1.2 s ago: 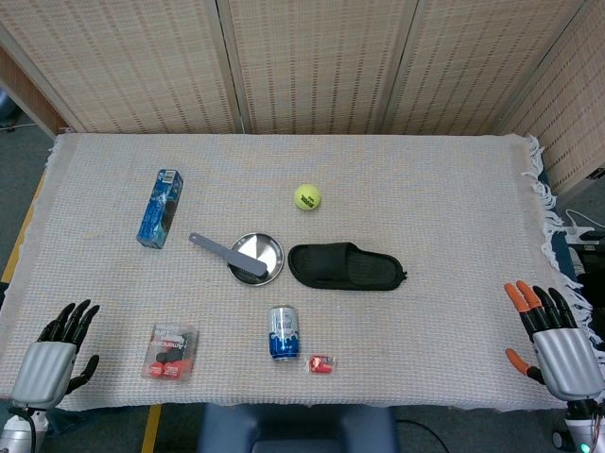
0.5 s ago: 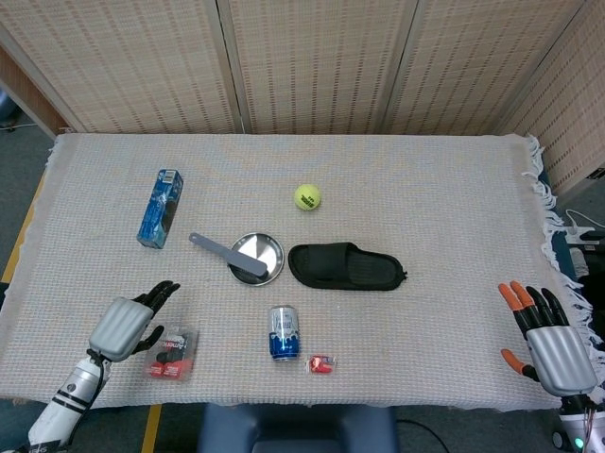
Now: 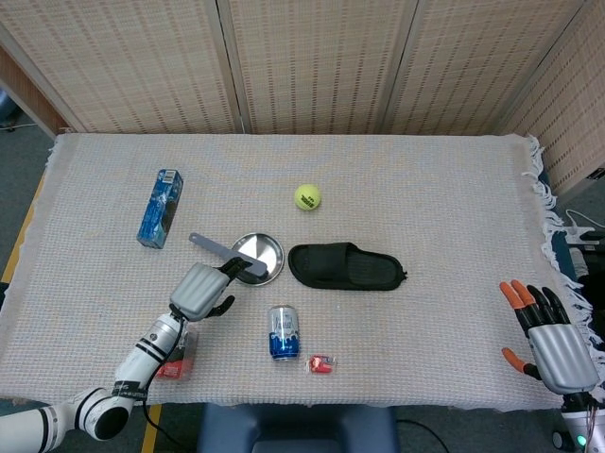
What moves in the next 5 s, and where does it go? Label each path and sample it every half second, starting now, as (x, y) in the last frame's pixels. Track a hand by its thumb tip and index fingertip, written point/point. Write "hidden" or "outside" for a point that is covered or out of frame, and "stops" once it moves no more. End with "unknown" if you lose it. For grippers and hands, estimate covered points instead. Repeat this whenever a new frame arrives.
grey shoe brush: (230, 256) (230, 256) (230, 256) (229, 255) (226, 261) (223, 261) (236, 258) (261, 257) (281, 255) (284, 252) (288, 256)
left hand: (233, 297)/(251, 264) (253, 279)/(263, 244) (251, 278)/(256, 248) (248, 277)/(251, 250) (246, 277)/(249, 251) (242, 274)/(247, 249) (254, 271)/(261, 247) (279, 269)/(287, 245) (299, 268)/(306, 245) (303, 267)/(310, 243) (308, 270)/(314, 248)
right hand: (504, 349)/(501, 283) (511, 348)/(510, 282) (512, 349)/(511, 282) (512, 351)/(510, 283) (512, 352)/(509, 284) (507, 351)/(504, 285) (472, 325)/(459, 270) (429, 304)/(405, 263) (412, 303)/(385, 271) stops

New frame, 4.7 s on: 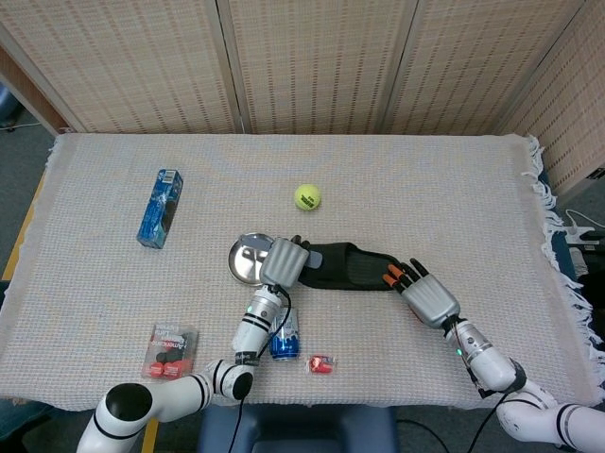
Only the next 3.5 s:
grey shoe brush: (282, 251) (293, 259) (279, 254) (279, 260) (249, 257) (234, 255) (239, 244) (240, 242)
left hand: (302, 266)/(308, 243) (312, 273)/(318, 251) (300, 269)/(307, 248) (298, 274)/(304, 252) (272, 271)/(278, 248) (261, 269)/(267, 245) (267, 272)/(273, 249) (269, 272)/(274, 249)
right hand: (410, 304)/(384, 276) (411, 305)/(385, 276) (411, 304)/(386, 274) (418, 292)/(392, 257) (433, 290)/(406, 250) (438, 294)/(411, 251) (440, 294)/(413, 250) (459, 306)/(437, 256)

